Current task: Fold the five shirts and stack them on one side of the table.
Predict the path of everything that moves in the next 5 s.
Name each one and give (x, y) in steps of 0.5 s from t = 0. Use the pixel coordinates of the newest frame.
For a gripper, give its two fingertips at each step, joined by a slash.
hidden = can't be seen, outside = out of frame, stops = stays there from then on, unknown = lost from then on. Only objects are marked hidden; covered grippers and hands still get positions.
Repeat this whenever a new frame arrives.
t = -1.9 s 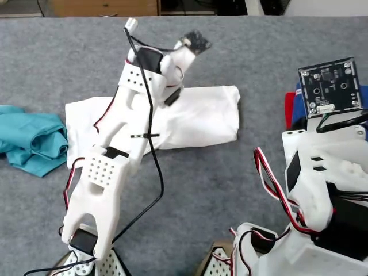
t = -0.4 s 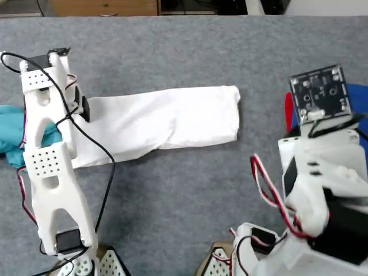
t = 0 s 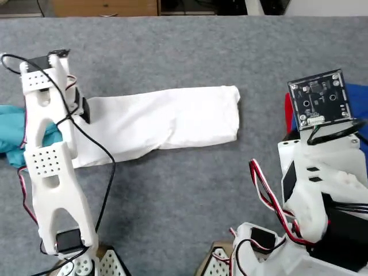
white shirt: (152, 123) (152, 123) (151, 122) (155, 122) (164, 121) (187, 118) (194, 118) stops
left gripper: (89, 123)/(75, 124) (98, 125)/(78, 125) (86, 125)/(81, 125) (100, 118)/(95, 118) (129, 110)/(124, 110) (185, 108)/(181, 106) (207, 110)/(201, 108) (200, 93)/(185, 93) (130, 71)/(112, 74) (34, 104)/(19, 107) outside
right gripper: (288, 140)/(298, 139) (288, 141)/(298, 140) (288, 141)/(298, 140) (288, 141)/(298, 140) (288, 141)/(298, 140) (288, 141)/(298, 140) (288, 141)/(298, 140) (286, 142)/(297, 140) (262, 138)/(269, 135) (187, 117)/(192, 113) (191, 120)/(196, 117)

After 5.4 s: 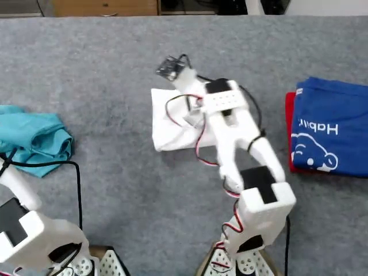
right gripper: (194, 122)/(199, 120) (202, 123)/(206, 120) (196, 126)/(200, 124) (180, 131)/(185, 128) (165, 136)/(170, 133) (196, 106)/(202, 104) (204, 98)/(212, 96) (209, 101)/(223, 98) (216, 97)/(228, 95) (222, 91)/(230, 89) (227, 88)/(232, 86)

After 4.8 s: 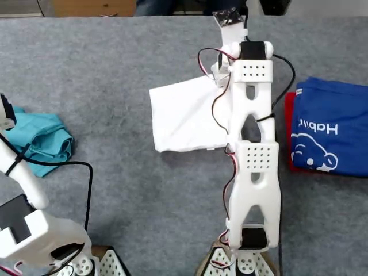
white shirt: (194, 114) (194, 115) (194, 117) (195, 117) (195, 117) (196, 118) (196, 119) (196, 121) (195, 122) stops
left gripper: (14, 124)/(2, 130) (14, 124)/(2, 130) (14, 124)/(2, 130) (11, 125)/(2, 131) (7, 128)/(0, 133) (5, 129)/(0, 133) (5, 129)/(0, 133) outside outside outside outside
right gripper: (226, 87)/(232, 86) (228, 88)/(233, 87) (227, 96)/(234, 94) (224, 105)/(231, 103) (220, 114)/(227, 112) (220, 135)/(227, 133) (212, 134)/(218, 132) (170, 140)/(178, 136) (187, 116)/(200, 112) (209, 108)/(226, 106) (211, 112)/(228, 110)

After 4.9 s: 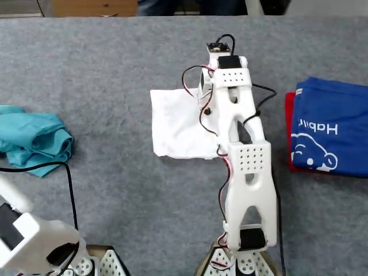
white shirt: (194, 123) (207, 127) (217, 126) (213, 109) (211, 98) (211, 98) (211, 98) (211, 98) (210, 97) (212, 97) (223, 98)
right gripper: (208, 112)/(225, 110) (225, 114)/(237, 112) (238, 110)/(244, 108) (228, 86)/(233, 81) (221, 74)/(229, 68) (216, 77)/(228, 74) (210, 79)/(227, 81) (208, 91)/(225, 95) (210, 96)/(223, 99) (217, 99)/(223, 100) (232, 99)/(238, 99)

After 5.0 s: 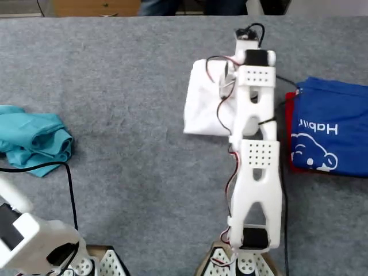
white shirt: (223, 98) (268, 92) (314, 105) (335, 120) (336, 130) (336, 130) (336, 130) (336, 130) stops
right gripper: (232, 99)/(238, 99) (271, 90)/(276, 90) (319, 102)/(325, 104) (348, 118)/(354, 120) (360, 129)/(367, 132) (349, 131)/(363, 138) (324, 146)/(344, 156) (314, 141)/(332, 151) (319, 128)/(335, 137) (323, 116)/(338, 123) (342, 116)/(353, 122)

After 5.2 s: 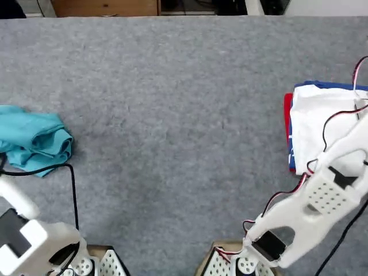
teal shirt: (32, 140) (32, 140) (32, 140) (33, 139) (44, 123) (151, 103) (189, 111) (140, 135) (125, 138) (122, 139) (119, 139)
left gripper: outside (40, 133)/(20, 135) (70, 149)/(46, 146) (63, 142)/(56, 142) (78, 94)/(73, 96) (154, 55)/(150, 53) (142, 75)/(138, 74) (47, 121)/(43, 124) (34, 136)/(29, 139) outside outside
right gripper: (358, 124)/(367, 129) (317, 147)/(327, 152) (295, 175)/(302, 179) (294, 177)/(302, 180) (294, 177)/(302, 180) (293, 177)/(301, 180) (278, 171)/(285, 173) (254, 162)/(260, 160) (187, 154)/(194, 150) (164, 154)/(172, 150) (141, 154)/(151, 151)

